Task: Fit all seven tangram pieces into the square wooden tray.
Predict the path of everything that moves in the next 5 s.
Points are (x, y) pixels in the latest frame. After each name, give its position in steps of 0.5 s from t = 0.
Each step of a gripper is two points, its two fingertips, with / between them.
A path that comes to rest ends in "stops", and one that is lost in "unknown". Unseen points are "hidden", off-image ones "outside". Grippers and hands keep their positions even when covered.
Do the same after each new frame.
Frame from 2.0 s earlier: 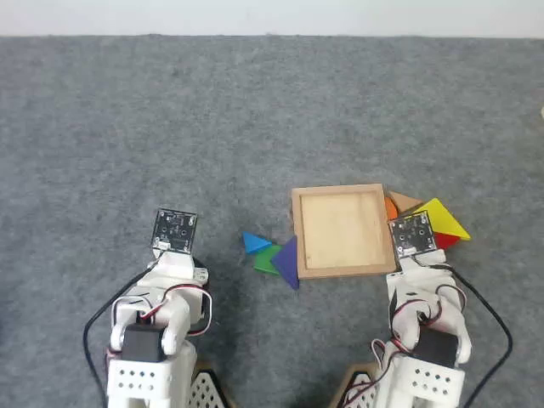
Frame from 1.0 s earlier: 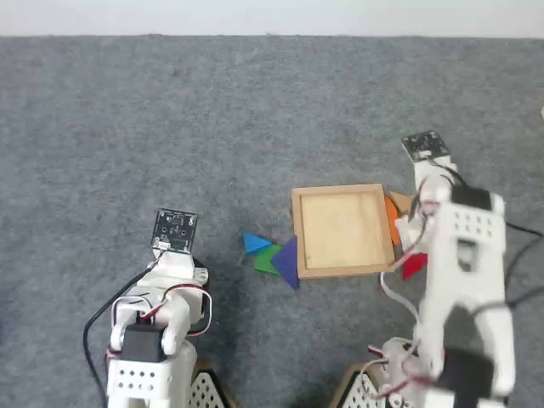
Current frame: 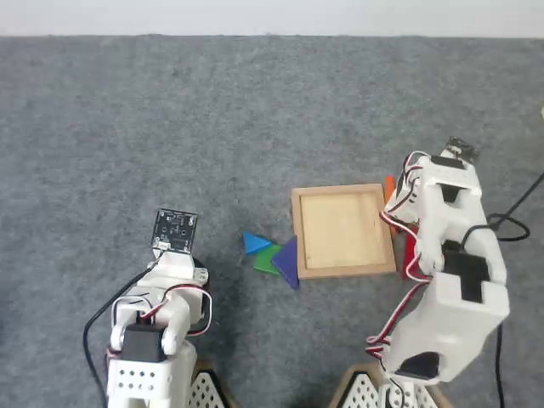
large red triangle: (423, 247) (423, 246) (422, 247) (441, 249) (456, 238) (449, 214) (439, 185) (369, 206) (327, 221) (310, 220) (309, 220)
large yellow triangle: (436, 218) (434, 218) (434, 218) (438, 214) (441, 212) (430, 200) (425, 193) stops
small tan triangle: hidden hidden hidden (408, 201) (409, 201) (407, 193) (405, 188) hidden (405, 188) stops
right gripper: (413, 229)/(434, 235) (411, 228)/(432, 234) (413, 227)/(429, 237) (428, 230)/(445, 240) (457, 218)/(468, 225) (451, 204)/(460, 210) (440, 180)/(449, 184) (367, 200)/(376, 199) (325, 221)/(334, 218) (308, 224)/(317, 222) (306, 223)/(314, 221)

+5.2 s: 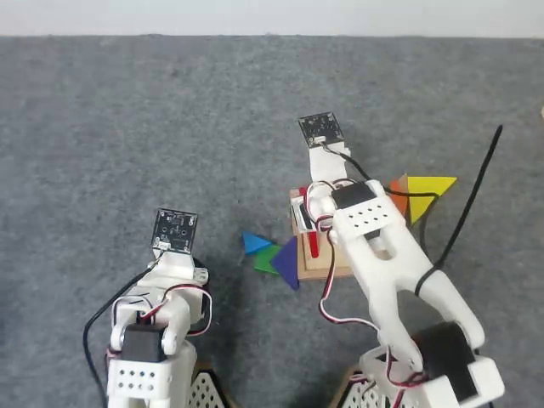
square wooden tray: (343, 230) (343, 230) (343, 230) (343, 230) (340, 230) (330, 225) stops
large red triangle: (311, 223) (310, 230) (322, 231) (326, 231) (318, 230) (304, 229) stops
right gripper: (308, 224)/(316, 223) (307, 229)/(315, 227) (323, 229)/(333, 228) (325, 237)/(334, 235) (313, 241)/(322, 238) (299, 242)/(307, 239) (312, 238)/(320, 235) (341, 231)/(349, 228) (355, 243)/(363, 241) (366, 261)/(373, 258) (360, 247)/(367, 245)

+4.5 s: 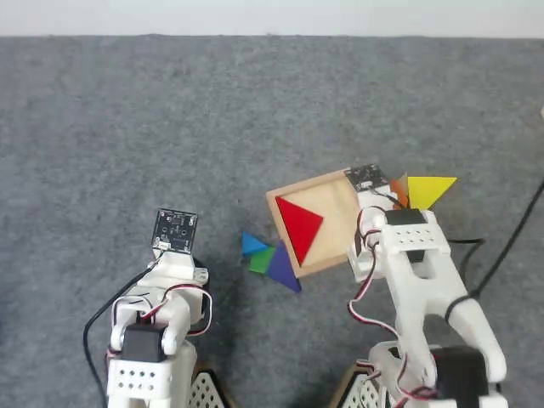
square wooden tray: (326, 223) (326, 223) (326, 223) (326, 223) (326, 223) (334, 229) (340, 236) stops
large red triangle: (300, 227) (300, 227) (300, 227) (300, 227) (300, 227) (306, 229) (312, 234) stops
large yellow triangle: (425, 193) (425, 193) (425, 193) (425, 193) (425, 193) (425, 193) (425, 193) (425, 193) (427, 192) (431, 191) (450, 192)
orange parallelogram: (397, 205) hidden hidden hidden hidden hidden (397, 205) (397, 205) (395, 196) (397, 191) (400, 196)
right gripper: (366, 261)/(373, 258) (360, 247)/(367, 245) (354, 234)/(361, 231) (359, 235)/(367, 232) (364, 235)/(372, 234) (377, 247)/(385, 246) (391, 247)/(400, 246) (412, 203)/(429, 205) (405, 181)/(432, 184) (399, 183)/(432, 187) (426, 186)/(456, 194)

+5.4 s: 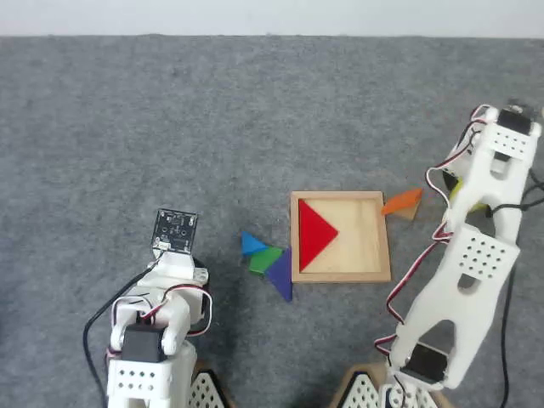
large yellow triangle: (469, 193) (470, 191) (469, 190) (464, 193) (446, 201) (444, 205) (449, 206) (454, 206) (456, 206) (456, 204) (468, 189)
right gripper: (451, 188)/(478, 199) (455, 177)/(479, 208) (457, 176)/(479, 207) (462, 178)/(483, 200) (462, 173)/(484, 189) (411, 190)/(441, 196) (421, 191)/(452, 201) (431, 192)/(463, 205) (438, 193)/(469, 207) (439, 192)/(467, 207) (450, 170)/(477, 184)

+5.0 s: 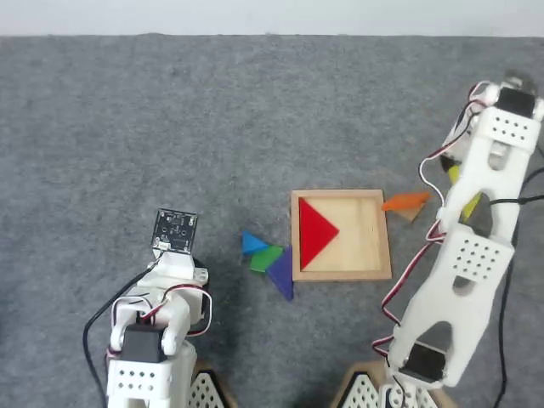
large yellow triangle: (468, 189) (398, 180) (350, 193) (344, 198) (341, 203) (339, 208) stops
right gripper: (450, 170)/(477, 184) (382, 169)/(409, 169) (337, 206)/(350, 184) (336, 212)/(344, 188) (338, 215)/(345, 189) (342, 217)/(350, 189) (344, 200)/(354, 174) (368, 205)/(382, 183) (400, 223)/(417, 206) (399, 228)/(415, 210) (403, 220)/(418, 203)

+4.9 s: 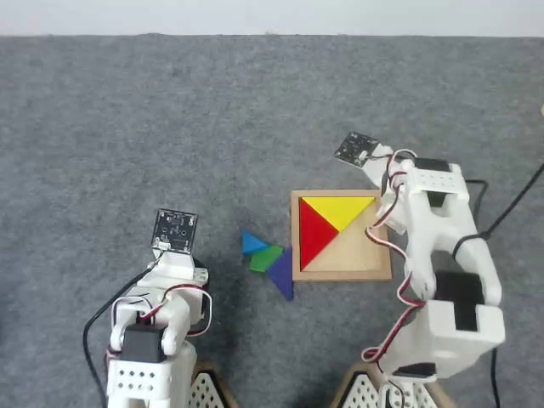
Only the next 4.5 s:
orange parallelogram: hidden (420, 199) (423, 200) (423, 200) hidden hidden (517, 253) hidden hidden hidden
small tan triangle: hidden hidden (408, 212) (408, 212) (410, 214) (417, 223) stops
right gripper: (400, 221)/(414, 204) (419, 217)/(433, 201) (439, 216)/(453, 201) (423, 209)/(437, 192) (426, 211)/(439, 196) (441, 216)/(453, 205) (513, 255)/(525, 260) (475, 270)/(488, 274) (467, 266)/(479, 269) (458, 263)/(471, 265)

